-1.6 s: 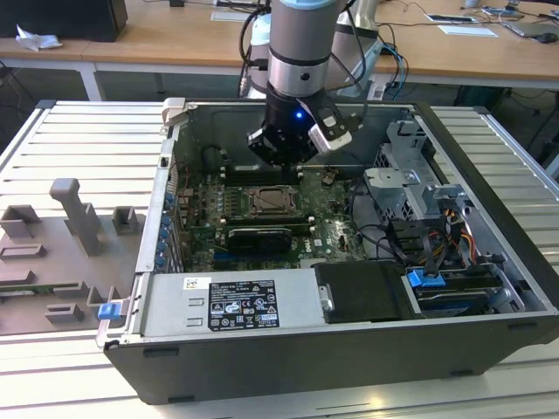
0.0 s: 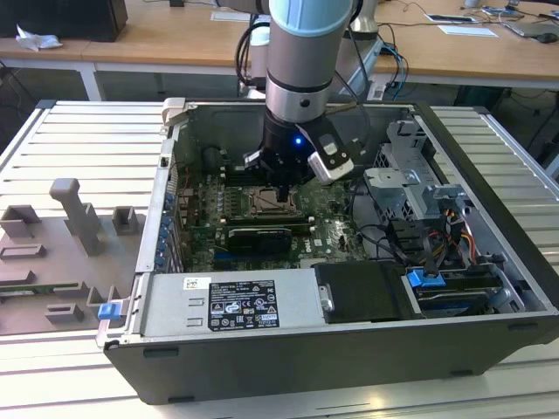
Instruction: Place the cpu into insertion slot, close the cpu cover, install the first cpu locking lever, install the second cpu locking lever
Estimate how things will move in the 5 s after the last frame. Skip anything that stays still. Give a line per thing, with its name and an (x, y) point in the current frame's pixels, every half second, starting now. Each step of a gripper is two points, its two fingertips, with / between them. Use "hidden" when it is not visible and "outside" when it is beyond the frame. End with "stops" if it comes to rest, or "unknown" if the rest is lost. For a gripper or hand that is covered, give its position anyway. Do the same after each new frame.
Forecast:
gripper: (282, 200)/(282, 200) (278, 203)/(278, 203) (271, 205)/(270, 205) (258, 211)/(257, 211) (258, 211)/(257, 211) (258, 212)/(257, 212) (254, 214)/(254, 214) (251, 216)/(250, 216) stops

